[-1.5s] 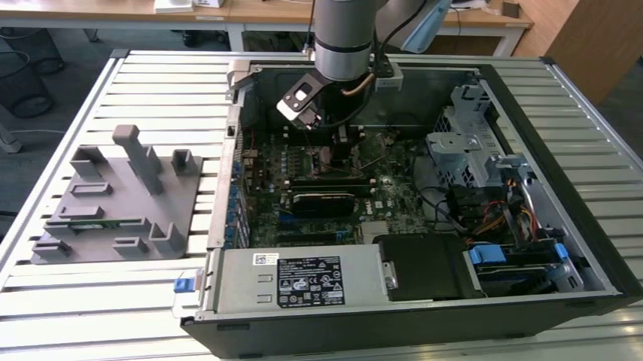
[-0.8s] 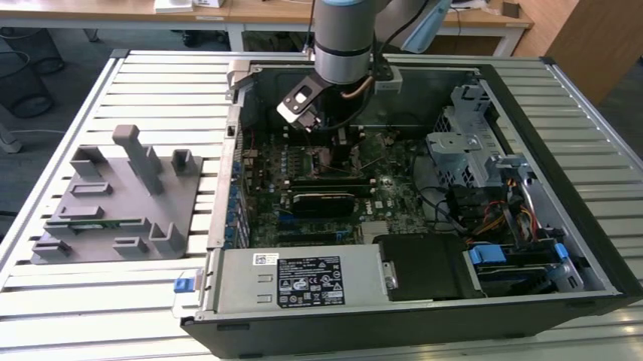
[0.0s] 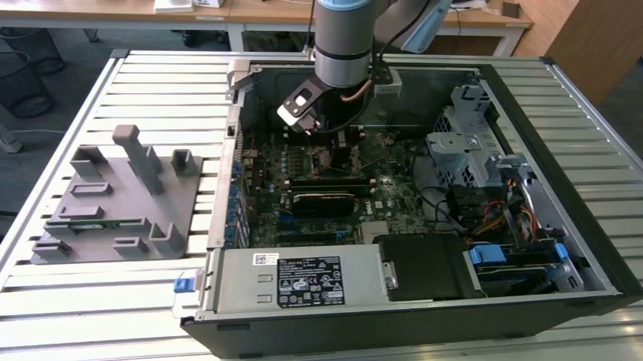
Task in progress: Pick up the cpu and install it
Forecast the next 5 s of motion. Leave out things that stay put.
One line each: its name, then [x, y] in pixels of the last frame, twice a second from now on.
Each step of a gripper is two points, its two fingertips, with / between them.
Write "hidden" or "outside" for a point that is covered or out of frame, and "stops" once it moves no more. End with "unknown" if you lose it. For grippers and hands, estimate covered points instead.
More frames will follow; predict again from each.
gripper: [334, 174]/[332, 157] [335, 175]/[332, 158] [335, 175]/[332, 158] [334, 175]/[332, 158] [335, 177]/[332, 157] [335, 177]/[332, 157] [335, 176]/[332, 156] [335, 174]/[332, 154] [335, 170]/[333, 155] [334, 165]/[333, 159] [334, 161]/[334, 161]

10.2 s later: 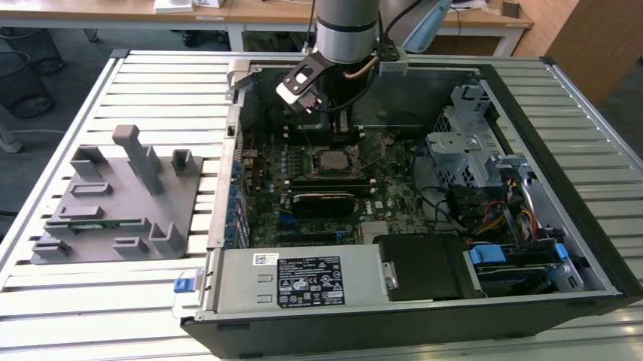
gripper: [335, 152]/[335, 152] [335, 151]/[335, 151] [335, 150]/[335, 149] [335, 147]/[335, 147] [336, 145]/[336, 145] [336, 144]/[336, 144] [336, 143]/[336, 143] [336, 142]/[336, 142] [340, 142]/[340, 142] [345, 142]/[345, 142] [345, 138]/[345, 138]

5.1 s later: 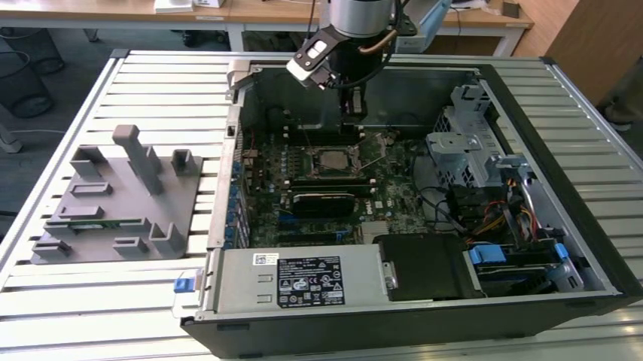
gripper: [346, 137]/[345, 137] [346, 136]/[346, 136] [346, 136]/[346, 136] [346, 136]/[346, 136] [349, 136]/[349, 136] [353, 136]/[353, 136] [358, 136]/[358, 136] [361, 136]/[361, 135] [365, 136]/[365, 135] [371, 136]/[371, 135] [378, 136]/[378, 136]

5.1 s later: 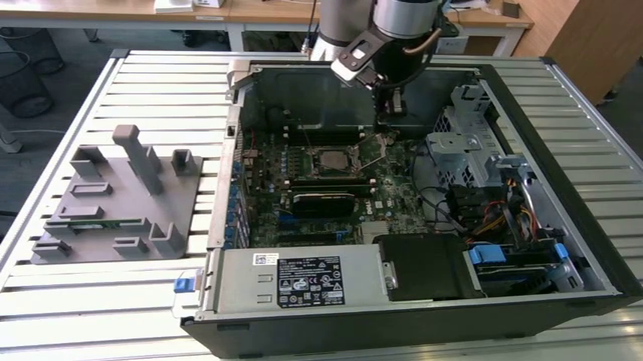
gripper: [379, 137]/[379, 136] [381, 140]/[381, 139] [385, 142]/[385, 142] [388, 143]/[388, 143] [392, 144]/[392, 143] [393, 145]/[393, 145] [392, 148]/[392, 148] [390, 149]/[390, 148] [387, 149]/[387, 148] stops

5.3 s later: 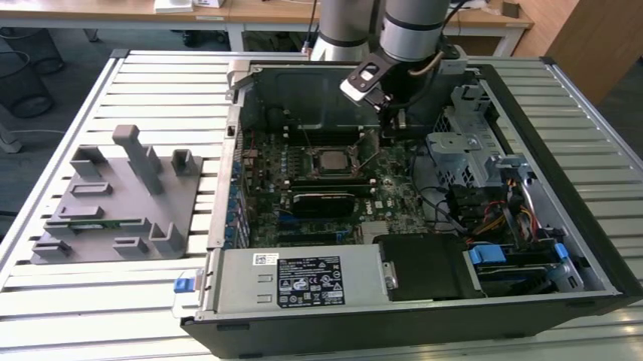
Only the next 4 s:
gripper: [382, 149]/[382, 148] [381, 149]/[381, 149] [379, 149]/[379, 149] [377, 149]/[377, 149] [377, 149]/[377, 149] [376, 149]/[376, 149] [374, 149]/[374, 149] [370, 149]/[369, 149] [365, 149]/[365, 149]

